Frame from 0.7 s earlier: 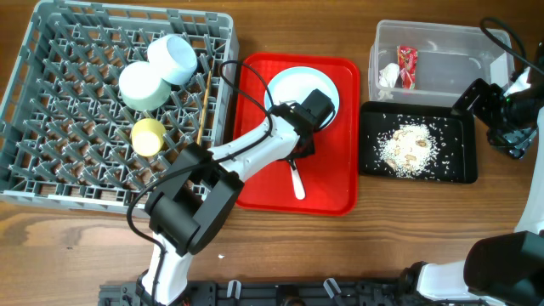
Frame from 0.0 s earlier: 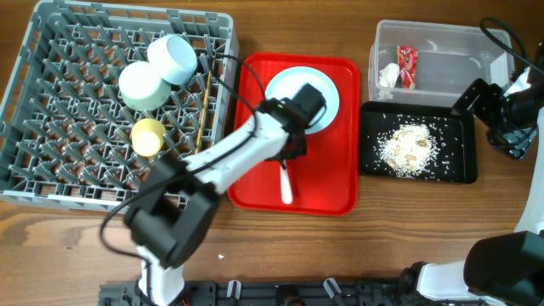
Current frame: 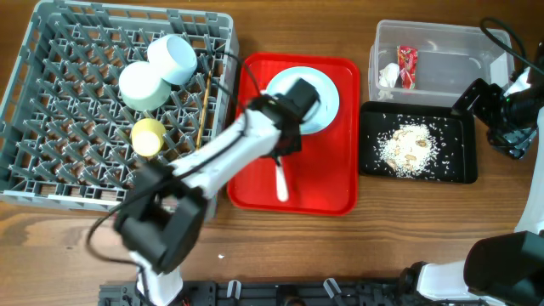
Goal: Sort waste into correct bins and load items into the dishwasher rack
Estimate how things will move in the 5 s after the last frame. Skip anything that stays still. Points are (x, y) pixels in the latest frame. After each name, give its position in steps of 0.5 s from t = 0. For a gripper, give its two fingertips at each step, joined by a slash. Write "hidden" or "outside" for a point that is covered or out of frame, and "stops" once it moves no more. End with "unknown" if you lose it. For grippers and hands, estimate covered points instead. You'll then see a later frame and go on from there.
white plastic utensil: (278, 166) (250, 149) (222, 132) (211, 126) (211, 126) (211, 126) (211, 126) hidden (211, 126) stops
light blue plate: (302, 100) (302, 100) (302, 100) (302, 100) (302, 101) (292, 106) (260, 90) (230, 63) (220, 71) stops
robot's left gripper: (278, 149)/(282, 149) (206, 95)/(210, 95) (194, 95)/(220, 98) (277, 69)/(309, 83) (314, 120)/(335, 139) (317, 134)/(317, 134) (312, 114)/(312, 114) (248, 56)/(248, 56) (222, 57)/(224, 56) (156, 97)/(198, 86) (149, 143)/(192, 133)
robot's right gripper: (454, 112)/(493, 143) (454, 113)/(493, 144) (454, 113)/(493, 144) (454, 113)/(493, 144) (454, 113)/(493, 144) (454, 113)/(493, 144) (454, 113)/(493, 144) (454, 113)/(492, 144) (454, 113)/(492, 144) (395, 80)/(436, 91) (383, 112)/(427, 119)

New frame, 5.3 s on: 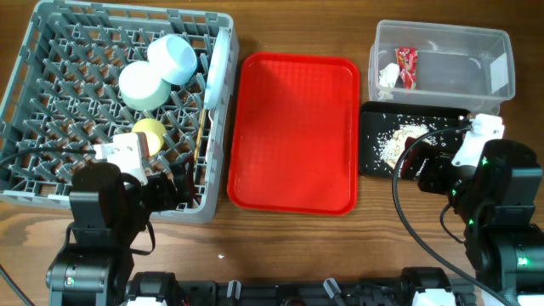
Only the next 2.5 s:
robot's right gripper: (408, 140)/(458, 149) (405, 151)/(454, 159) (383, 154)/(432, 145) (371, 163)/(417, 152) stops

